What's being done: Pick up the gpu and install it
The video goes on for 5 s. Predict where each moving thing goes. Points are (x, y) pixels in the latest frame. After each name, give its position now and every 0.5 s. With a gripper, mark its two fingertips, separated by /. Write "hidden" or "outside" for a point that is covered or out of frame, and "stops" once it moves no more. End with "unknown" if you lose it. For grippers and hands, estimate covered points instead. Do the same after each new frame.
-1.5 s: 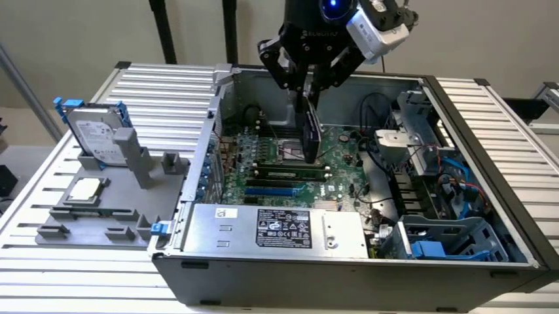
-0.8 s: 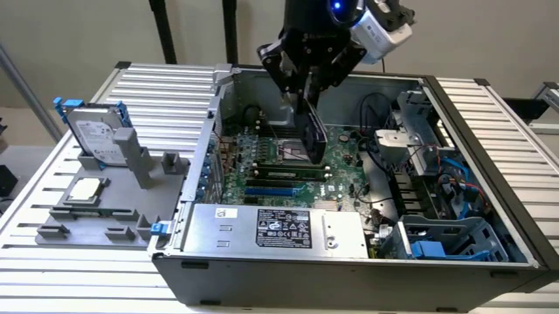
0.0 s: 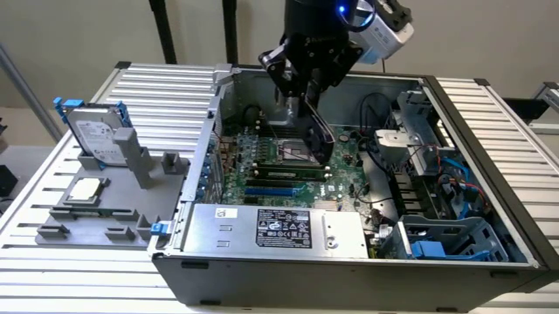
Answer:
gripper: (304, 111)/(304, 111) (305, 112)/(305, 112) (306, 114)/(306, 114) (306, 115)/(306, 115) (307, 117)/(307, 117) (307, 118)/(307, 118) (307, 119)/(307, 119) (306, 122)/(306, 122) (305, 124)/(305, 124) (304, 127)/(304, 127) (303, 129)/(303, 129)

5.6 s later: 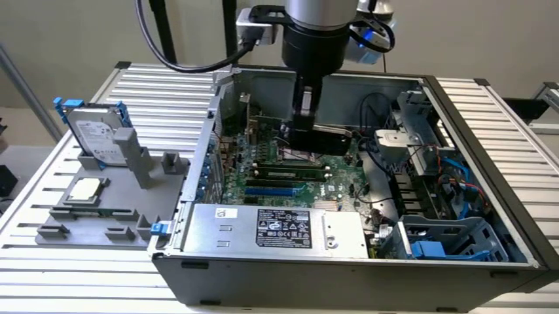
graphics card with black cooler: (300, 135) (298, 140) (297, 145) (293, 150) (288, 155) (281, 159) (273, 163) (269, 167) (268, 170) stops
gripper: (301, 132)/(301, 132) (300, 135)/(300, 135) (300, 142)/(300, 142) (296, 148)/(296, 148) (291, 154)/(291, 154) (277, 158)/(277, 158) (272, 162)/(272, 162) (272, 166)/(272, 166) (272, 169)/(272, 169) (272, 173)/(272, 173) (272, 175)/(272, 175)

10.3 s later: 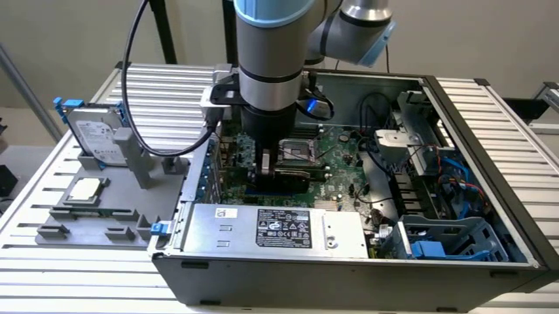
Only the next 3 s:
gripper: (267, 177)/(267, 177) (267, 177)/(267, 177) (266, 178)/(266, 178) (266, 179)/(266, 179) (266, 180)/(266, 180) (267, 154)/(265, 194) (267, 145)/(265, 185)

